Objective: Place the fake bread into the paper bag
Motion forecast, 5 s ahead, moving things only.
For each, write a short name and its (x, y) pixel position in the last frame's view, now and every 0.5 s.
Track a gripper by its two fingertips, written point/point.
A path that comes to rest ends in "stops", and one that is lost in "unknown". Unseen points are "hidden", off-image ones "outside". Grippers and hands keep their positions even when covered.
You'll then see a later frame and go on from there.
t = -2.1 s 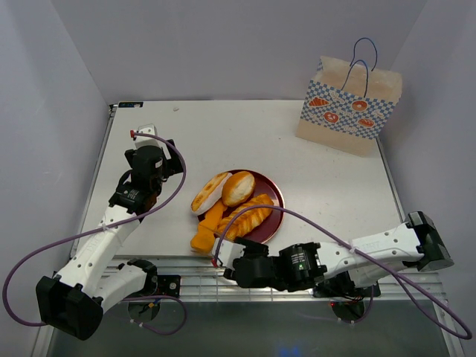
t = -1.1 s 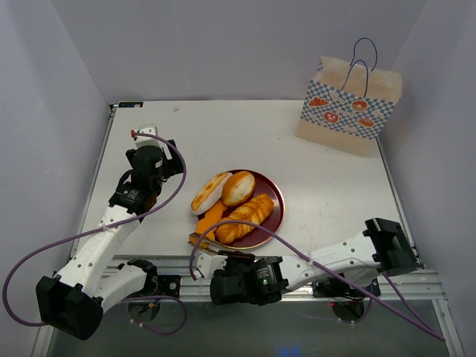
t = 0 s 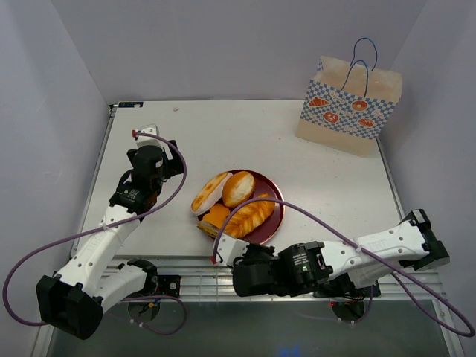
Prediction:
flat twisted orange bread: (214, 220) (223, 215) (235, 172) (248, 127) (268, 74) (341, 33) (370, 55) (367, 59) (369, 78) (363, 75) (357, 77)
metal tongs: (232, 241) (240, 227) (257, 193) (274, 155) (292, 99) (362, 61) (385, 79) (385, 83) (388, 96) (385, 94) (380, 93)
robot's right gripper: (245, 252)/(247, 246) (252, 245)/(256, 238) (261, 227)/(266, 221) (275, 173)/(281, 169) (290, 107)/(296, 105) (364, 68)/(370, 69) (379, 86)/(383, 89) (380, 87)/(384, 90) (382, 99)/(386, 104) stops

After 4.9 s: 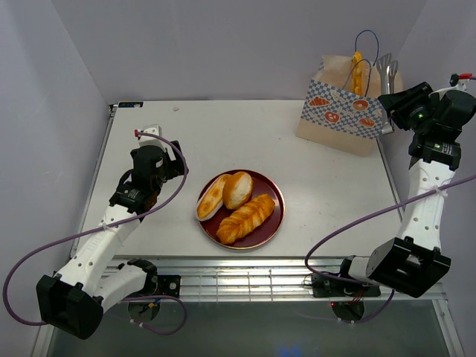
metal tongs: (387, 94) (339, 89) (280, 173) (280, 197) (277, 201) (272, 203) (268, 205) (264, 205) (258, 200) (254, 205) (254, 207)
robot's right gripper: (381, 97)/(387, 103) (334, 98)/(341, 98) (280, 183)/(285, 179) (277, 202)/(285, 202) (274, 205)/(283, 208) (269, 206)/(278, 209) (264, 209)/(274, 212) (261, 210)/(271, 213) (255, 205)/(266, 208) (249, 212)/(262, 213) (251, 213)/(262, 213)

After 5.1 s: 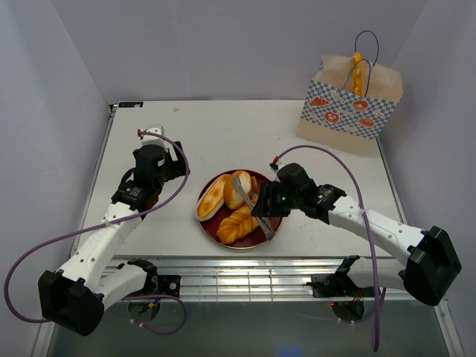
oval golden bread roll: (237, 190) (238, 190) (238, 191) (237, 190) (239, 194) (239, 199) (239, 197) (240, 169) (282, 92) (354, 42) (415, 46)
metal tongs: (254, 207) (255, 206) (258, 204) (260, 199) (263, 205) (262, 211) (260, 208) (262, 185) (294, 116) (356, 68) (403, 70)
robot's right gripper: (252, 213)/(262, 213) (253, 213)/(262, 213) (256, 210)/(265, 209) (259, 204)/(268, 203) (265, 212)/(273, 211) (262, 217)/(270, 215) (259, 212)/(268, 210) (262, 193)/(271, 191) (297, 115)/(307, 116) (352, 73)/(362, 77) (399, 75)/(410, 81)

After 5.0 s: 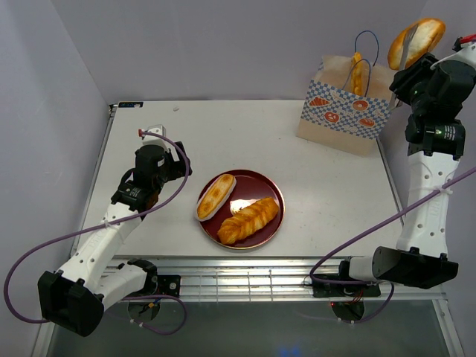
flat twisted orange bread: (357, 77) (357, 77) (357, 77) (357, 77) (357, 77) (355, 78) (345, 83) (339, 86) stops
oval golden bread roll: (416, 44) (397, 70) (385, 69) (371, 71) (366, 73) (361, 77) (351, 103) hidden hidden hidden hidden
metal tongs: (404, 68) (388, 87) (376, 87) (370, 88) (368, 87) (368, 86) (365, 81) (366, 71) (340, 104) (302, 159) (298, 184)
robot's right gripper: (399, 74)/(410, 80) (385, 92)/(395, 97) (376, 91)/(386, 96) (369, 92)/(379, 97) (364, 92)/(377, 99) (361, 90)/(375, 97) (358, 85)/(370, 92) (361, 76)/(372, 82) (309, 136)/(319, 136) (280, 189)/(289, 186) (297, 190)/(308, 189)

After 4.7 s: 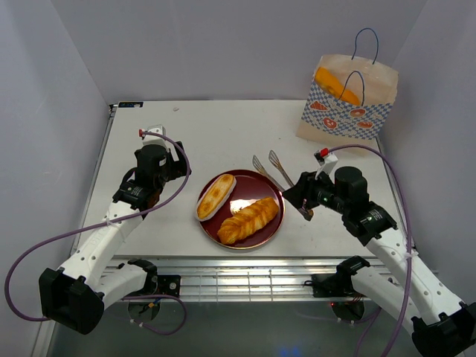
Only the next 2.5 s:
metal tongs: (284, 185) (310, 184) (309, 189) (305, 194) stops
robot's left gripper: (161, 164)/(186, 160) (159, 164)/(184, 159) (156, 164)/(181, 159) (156, 165)/(181, 160) (156, 165)/(181, 161) (151, 163)/(177, 157)
robot's right gripper: (283, 193)/(292, 190) (304, 190)/(316, 189) (304, 194)/(319, 194) (297, 203)/(313, 204) (295, 199)/(317, 201) (301, 157)/(326, 159)

